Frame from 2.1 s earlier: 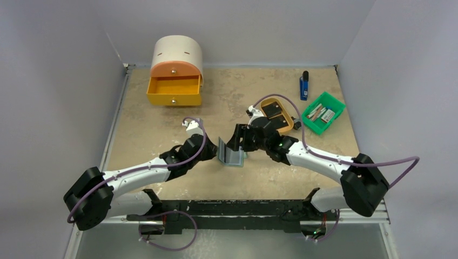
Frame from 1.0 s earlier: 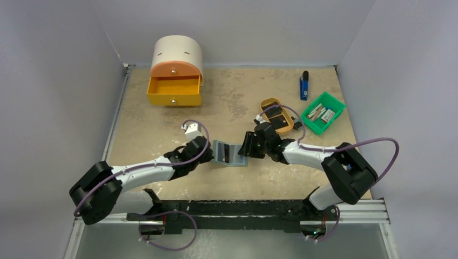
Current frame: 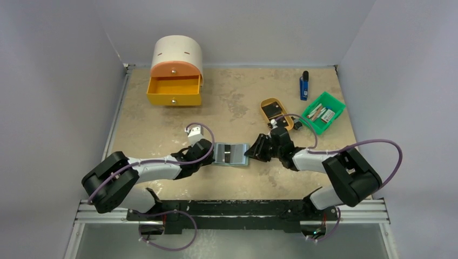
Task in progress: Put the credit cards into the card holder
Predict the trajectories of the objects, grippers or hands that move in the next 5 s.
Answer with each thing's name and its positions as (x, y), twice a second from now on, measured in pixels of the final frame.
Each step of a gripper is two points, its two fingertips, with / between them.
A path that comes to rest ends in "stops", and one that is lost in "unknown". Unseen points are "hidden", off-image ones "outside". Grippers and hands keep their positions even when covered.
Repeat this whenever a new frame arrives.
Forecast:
robot's left gripper: (211, 155)/(212, 154) (211, 154)/(212, 154) (208, 144)/(218, 141) (230, 145)/(244, 143) (233, 146)/(246, 145) (232, 145)/(245, 144) (235, 145)/(242, 145) (228, 147)/(237, 146) (231, 143)/(244, 143) stops

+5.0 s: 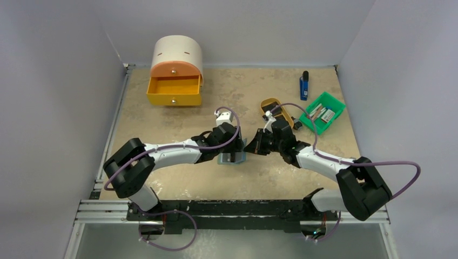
robot's left gripper: (231, 145)/(243, 145) (233, 145)/(238, 145) (230, 146)/(231, 146) (229, 146)/(230, 146) (227, 147)/(229, 147) (226, 146)/(227, 146) (211, 149)/(219, 149) (217, 142)/(223, 142) (220, 151)/(222, 151) stops

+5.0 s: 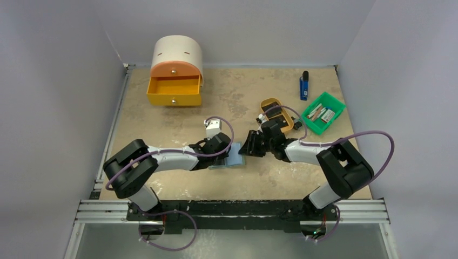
robot's left gripper: (222, 149)/(224, 149) (223, 150)/(224, 149) (212, 147)/(214, 147) (213, 146)/(215, 145) (227, 150)/(228, 150) (229, 150)/(230, 149) (223, 151)/(224, 151) (218, 152)/(219, 152) (217, 149)/(220, 149) (216, 147)/(219, 146) (212, 147)/(218, 146)
robot's right gripper: (239, 152)/(245, 153) (235, 155)/(237, 155) (235, 154)/(235, 154) (236, 154)/(236, 154) (239, 153)/(246, 153) (237, 155)/(240, 155) (235, 156)/(237, 156) (237, 149)/(241, 149) (240, 141)/(246, 141) (269, 109)/(279, 116) (272, 103)/(279, 114)

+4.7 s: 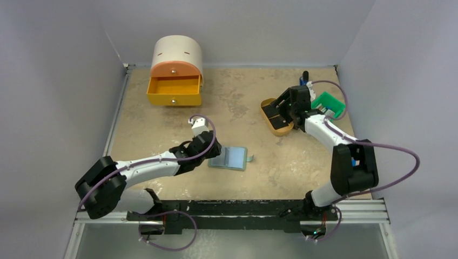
robot's right gripper: (272, 104)/(281, 113) (272, 105)/(277, 115) (272, 107)/(276, 115) (273, 111)/(274, 115) (274, 113)/(274, 114) (275, 112)/(275, 112) (273, 113)/(276, 119) (273, 112)/(275, 116) (274, 114)/(275, 117) stops

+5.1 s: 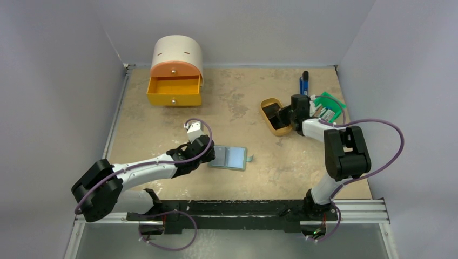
black credit card: (277, 119) (276, 112) (259, 107) (243, 150) (237, 152) (233, 156) (231, 157) (230, 155) (229, 155) stops
robot's left gripper: (209, 152)/(214, 151) (207, 150)/(212, 149) (200, 141)/(206, 140) (197, 149)/(209, 147) (200, 153)/(209, 151) (200, 156)/(206, 154) (201, 156)/(206, 154) (203, 156)/(208, 155) (205, 156)/(208, 155) stops
robot's right gripper: (276, 113)/(276, 113) (280, 105)/(280, 105) (249, 107)/(249, 107) (243, 149)/(243, 149) (237, 149)/(237, 149) (234, 155)/(234, 155) (232, 155)/(232, 155) (231, 152)/(231, 152) (229, 153)/(229, 153) stops

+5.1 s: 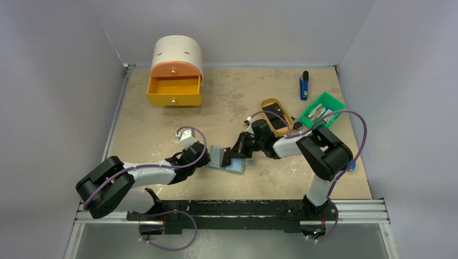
black credit card: (226, 157) (226, 158) (223, 157) (223, 159) (221, 160) (218, 160) stops
robot's left gripper: (208, 155)/(209, 154) (208, 155)/(208, 155) (208, 155)/(209, 155) (207, 156)/(208, 156) (208, 157)/(209, 156) (206, 158)/(206, 157) (203, 156)/(204, 156) (212, 149)/(213, 149) (201, 148)/(215, 144) stops
robot's right gripper: (227, 156)/(227, 156) (227, 156)/(227, 156) (223, 156)/(223, 156) (223, 155)/(227, 158) (220, 155)/(224, 157) (217, 156)/(222, 157) (222, 156)/(227, 157) (243, 151)/(248, 152) (273, 108)/(281, 116) stops

